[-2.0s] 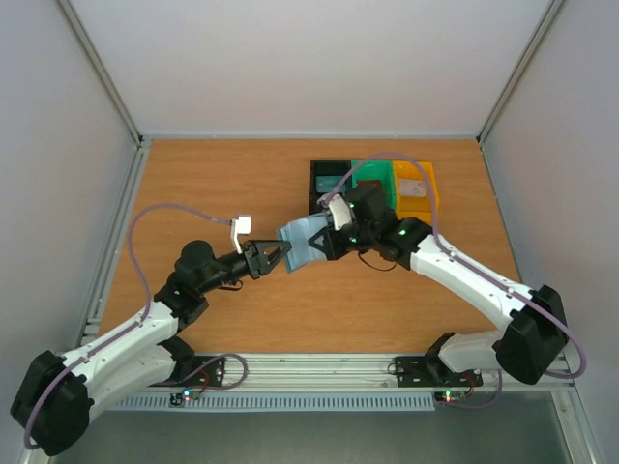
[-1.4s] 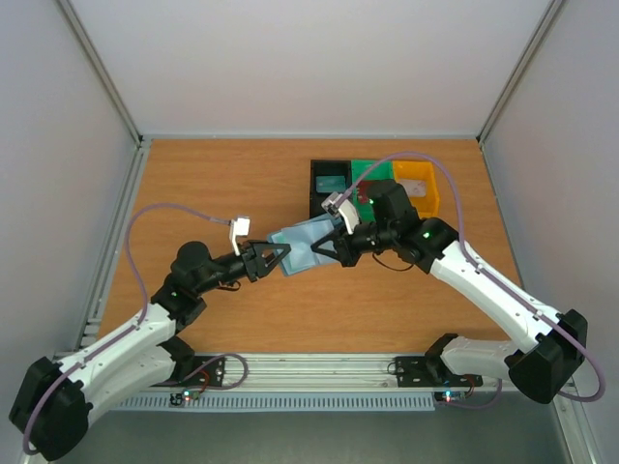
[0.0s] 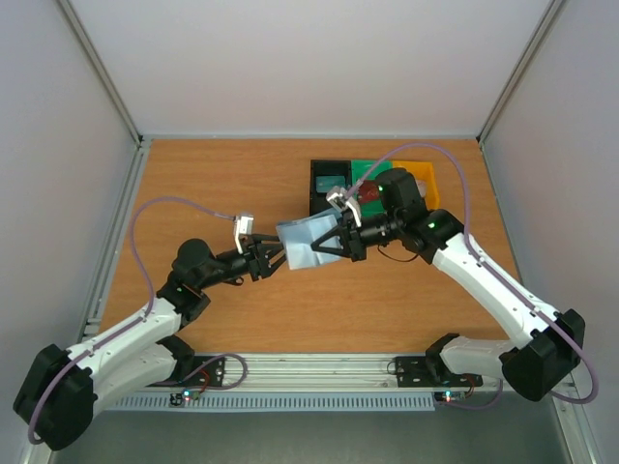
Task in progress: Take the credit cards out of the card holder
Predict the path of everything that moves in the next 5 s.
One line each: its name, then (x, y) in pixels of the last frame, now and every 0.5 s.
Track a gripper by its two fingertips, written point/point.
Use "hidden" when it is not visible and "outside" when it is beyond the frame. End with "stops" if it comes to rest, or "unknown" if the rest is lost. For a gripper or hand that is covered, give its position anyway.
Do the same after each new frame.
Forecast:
teal credit card: hidden (288, 236) (288, 238) (287, 241) (289, 242) (289, 243) (290, 241) (291, 239) (294, 241) (297, 245) (301, 248)
robot's left gripper: (290, 240)/(295, 248) (289, 234)/(290, 238) (288, 236)/(288, 237) (286, 239)/(287, 240) (288, 240)/(289, 240) (288, 239)/(289, 240) (289, 239)/(290, 240) (283, 238)/(284, 239) (290, 241)/(290, 242) stops
robot's right gripper: (313, 246)/(313, 245) (312, 233)/(312, 233) (316, 238)/(315, 232) (324, 218)/(340, 200) (285, 235)/(309, 213) (293, 227)/(298, 223) (316, 218)/(318, 217) (334, 222)/(346, 207) (304, 254)/(308, 240) (306, 254)/(306, 253) (311, 257)/(311, 250)

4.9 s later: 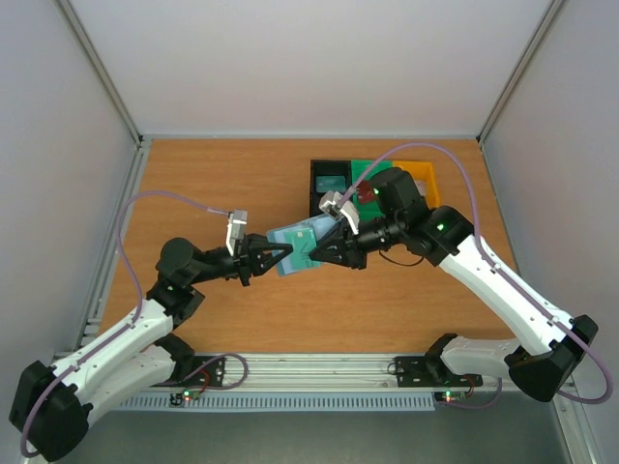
blue card holder: (304, 244) (305, 244) (306, 244) (308, 241) (289, 254) (277, 284) stops
teal credit card: (301, 248) (303, 248) (303, 248) (317, 244) (333, 242) (330, 244) (317, 251) (290, 261) (267, 253) (244, 245) hidden
robot's left gripper: (290, 245)/(290, 246) (290, 245)/(290, 246) (290, 245)/(290, 246) (290, 243)/(290, 245) (278, 252)/(279, 252) (247, 283)/(260, 278) (229, 241)/(243, 237) (279, 266)/(275, 282) (281, 277)/(281, 277) (251, 232)/(251, 232) (229, 243)/(229, 243)
robot's right gripper: (311, 256)/(311, 251) (315, 255)/(315, 251) (314, 251)/(314, 250) (328, 247)/(328, 246) (346, 246)/(346, 245) (342, 249)/(342, 248) (328, 254)/(328, 253) (298, 278)/(298, 277) (298, 282)/(298, 281) (290, 246)/(290, 218) (245, 258)/(236, 237)

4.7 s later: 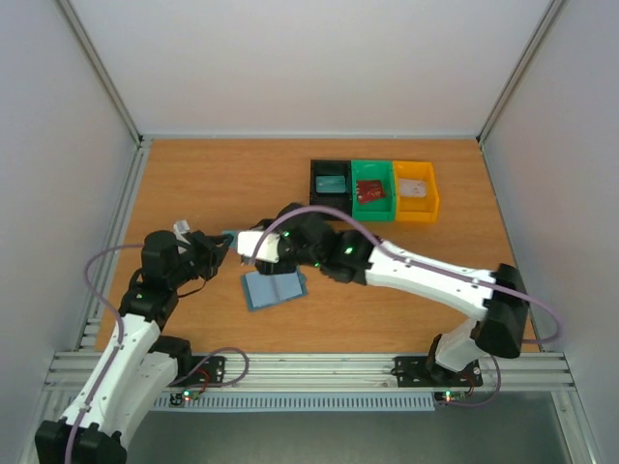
teal credit card: (233, 241) hidden hidden hidden hidden hidden hidden hidden (331, 184) stops
robot's left gripper: (231, 237)/(231, 237) (229, 246)/(229, 246) (230, 245)/(230, 245) (213, 272)/(208, 239) (155, 247)/(175, 223) (156, 250)/(181, 229) (157, 250)/(182, 229) (156, 250)/(182, 229) (156, 251)/(181, 229) (156, 247)/(183, 228) (151, 230)/(188, 224)
robot's right gripper: (256, 256)/(249, 228) (241, 250)/(236, 239) (242, 243)/(241, 243) (295, 189)/(295, 188) (328, 171)/(328, 171) (328, 173)/(328, 173) (330, 176)/(330, 175) (331, 182)/(329, 176) (334, 187)/(325, 160) (356, 156)/(373, 121) (406, 210)/(444, 198)

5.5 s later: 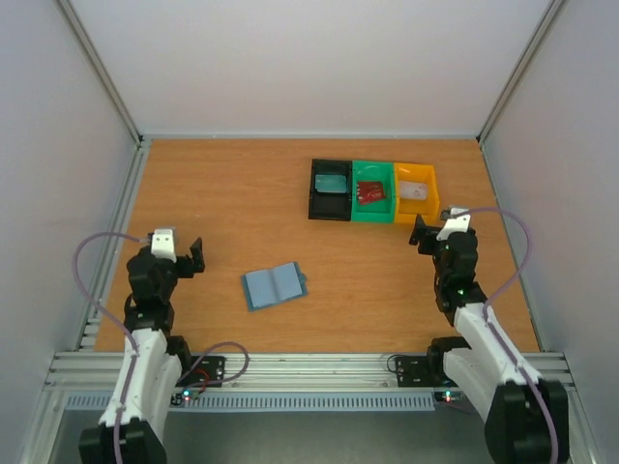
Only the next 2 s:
robot's left gripper: (163, 241)/(200, 240) (157, 187)/(194, 192) (194, 223)/(226, 230) (190, 213)/(223, 218) (184, 207)/(219, 210)
robot's right gripper: (419, 221)/(458, 216) (420, 222)/(456, 218) (408, 225)/(442, 218) (406, 218)/(439, 209) (405, 219)/(439, 210)

